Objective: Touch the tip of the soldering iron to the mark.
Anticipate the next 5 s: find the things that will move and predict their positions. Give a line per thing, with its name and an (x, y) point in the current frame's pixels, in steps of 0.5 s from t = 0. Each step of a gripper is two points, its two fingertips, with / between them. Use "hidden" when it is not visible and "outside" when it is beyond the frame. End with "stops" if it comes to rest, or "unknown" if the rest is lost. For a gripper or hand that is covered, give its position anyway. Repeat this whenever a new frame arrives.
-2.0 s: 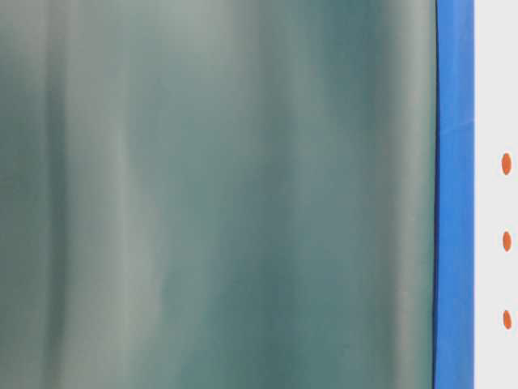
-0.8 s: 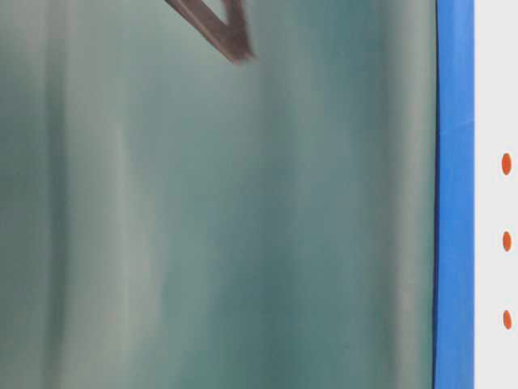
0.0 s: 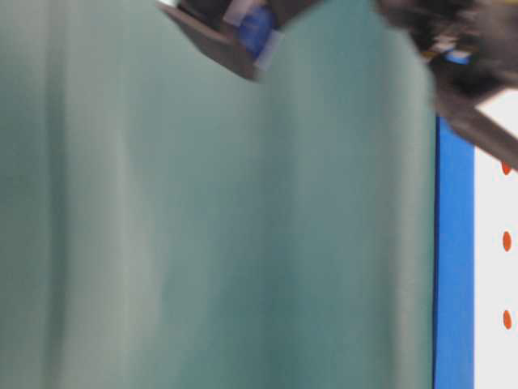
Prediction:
red-handled soldering iron: hidden hidden hidden (486, 247) (438, 234) (373, 212) (365, 190) (377, 168) (389, 148) stops
black robot gripper: outside outside outside (516, 212)/(508, 219) (472, 200)/(459, 209) (403, 182)/(388, 192) (385, 165)/(374, 174) (393, 142)/(383, 152) (403, 120)/(393, 130) stops

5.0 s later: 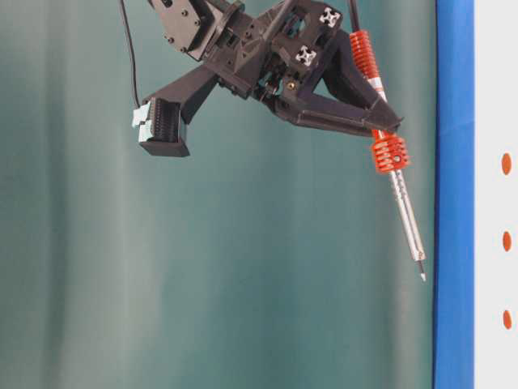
red-handled soldering iron: (388, 148) (423, 167) (460, 186) (466, 188) (467, 188) (467, 188) (454, 187) (367, 191) (368, 171) (374, 114) (374, 96)
black robot gripper: (403, 119)/(393, 130) (437, 139)/(427, 149) (475, 158)/(467, 170) (482, 160)/(474, 172) (483, 159)/(474, 172) (483, 158)/(475, 171) (470, 157)/(461, 170) (383, 163)/(376, 173) (383, 142)/(375, 153) (388, 84)/(380, 96) (389, 65)/(381, 77)

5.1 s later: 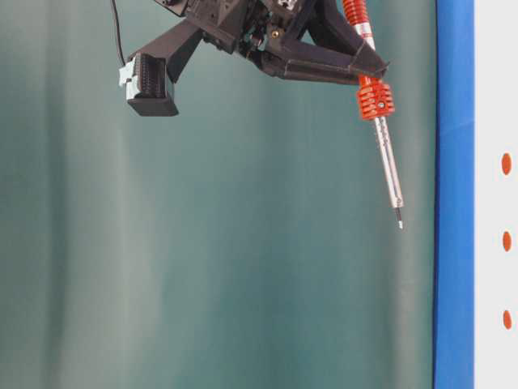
red-handled soldering iron: (374, 95) (374, 95) (410, 101) (457, 109) (472, 112) (472, 111) (440, 115) (400, 119) (360, 124) (338, 123) (351, 81)
black robot gripper: (389, 63)/(380, 76) (389, 63)/(380, 76) (426, 70)/(417, 83) (472, 78)/(464, 92) (488, 80)/(480, 95) (487, 80)/(480, 94) (455, 84)/(447, 97) (415, 89)/(407, 101) (375, 94)/(366, 105) (354, 93)/(346, 105) (365, 52)/(357, 64)

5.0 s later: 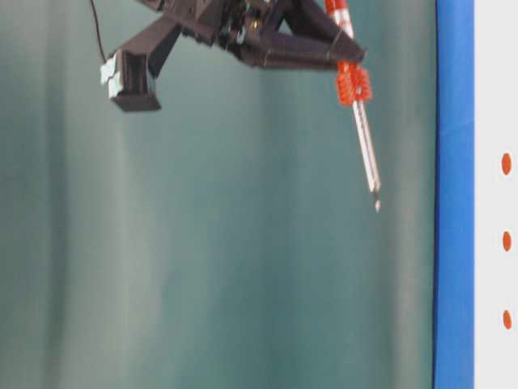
red-handled soldering iron: (352, 79) (350, 29) (357, 29) (376, 30) (395, 31) (435, 33) (470, 34) (471, 35) (471, 35) (469, 35) (386, 42)
black robot gripper: (366, 50)/(358, 62) (362, 0)/(355, 8) (369, 0)/(362, 8) (387, 0)/(380, 10) (405, 1)/(398, 11) (447, 1)/(440, 12) (484, 1)/(478, 13) (486, 2)/(480, 14) (486, 2)/(480, 15) (484, 2)/(478, 15) (401, 7)/(393, 20)

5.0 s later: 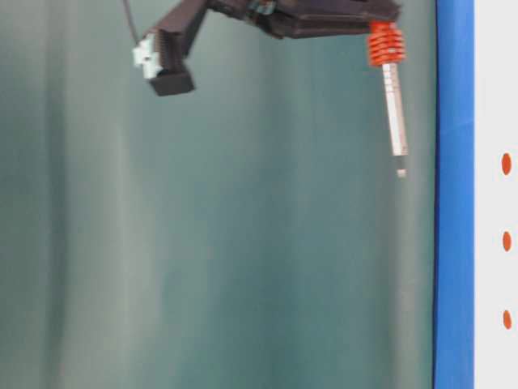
red-handled soldering iron: (386, 42) (364, 42) (355, 27) (384, 9) (428, 56) (450, 181) (460, 284) hidden hidden hidden hidden
black robot gripper: (401, 7)/(393, 20) (381, 7)/(373, 20) (368, 6)/(360, 20) outside outside (494, 128)/(477, 146) (507, 237)/(488, 259) outside outside outside outside

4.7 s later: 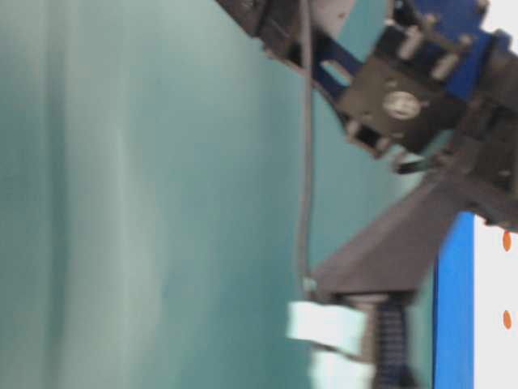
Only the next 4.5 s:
black robot gripper: outside outside outside (391, 196)/(379, 208) (285, 75)/(270, 87) outside outside outside outside outside

